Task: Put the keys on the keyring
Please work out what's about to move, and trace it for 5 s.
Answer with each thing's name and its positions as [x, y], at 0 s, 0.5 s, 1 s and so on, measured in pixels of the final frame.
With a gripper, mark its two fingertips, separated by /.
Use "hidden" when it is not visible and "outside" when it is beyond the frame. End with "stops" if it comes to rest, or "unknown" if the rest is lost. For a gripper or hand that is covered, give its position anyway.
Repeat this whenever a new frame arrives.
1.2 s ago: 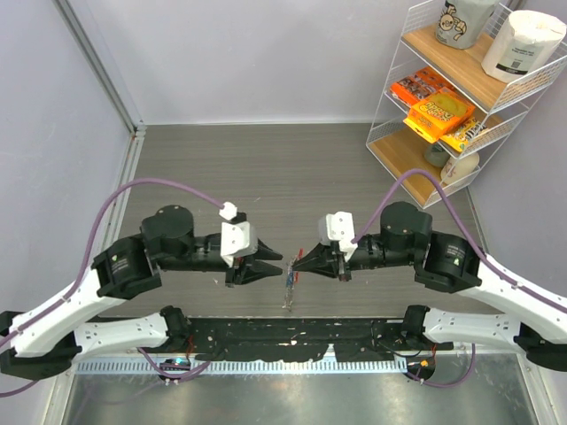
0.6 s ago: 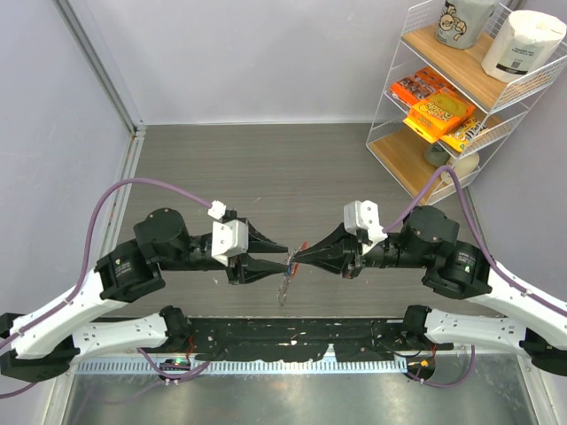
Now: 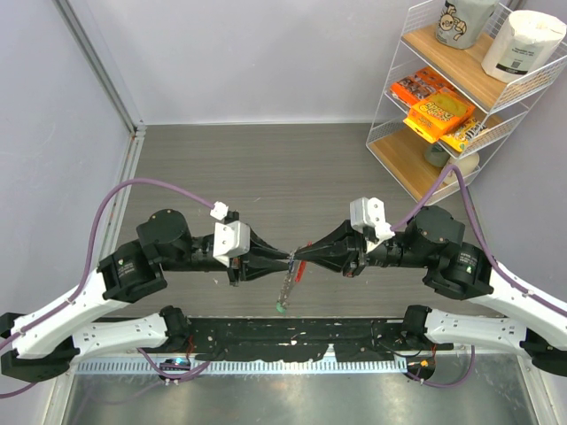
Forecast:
red-handled metal keyring with keys: [293, 275] [299, 280] [301, 273] [296, 259] [290, 246] [298, 249] [313, 254] [311, 248] [306, 241] stops
robot's left gripper: [288, 258]/[288, 265] [290, 259]/[290, 259] [291, 258]/[291, 258] [292, 256]/[292, 256] [287, 251]/[288, 265] [266, 239]/[272, 271] [260, 237]/[272, 277] [256, 236]/[269, 275] [255, 237]/[269, 276] [241, 235]/[259, 270] [218, 226]/[244, 252]
robot's right gripper: [296, 253]/[296, 253] [295, 253]/[296, 252] [295, 245]/[295, 244] [295, 232]/[295, 231] [297, 227]/[297, 226] [308, 230]/[309, 229] [323, 234]/[323, 234] [314, 225]/[314, 225] [292, 210]/[293, 210] [282, 198]/[308, 188] [323, 169]/[357, 166]

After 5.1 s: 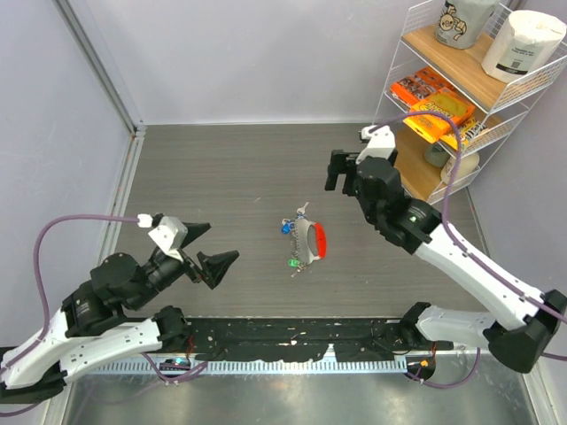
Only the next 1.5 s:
robot's left gripper: [212, 225]/[239, 251] [193, 219]/[222, 243] [185, 211]/[219, 228] [182, 209]/[218, 224]
robot's right gripper: [331, 167]/[366, 167] [361, 175]/[398, 172] [359, 195]/[391, 180] [331, 208]/[363, 190]

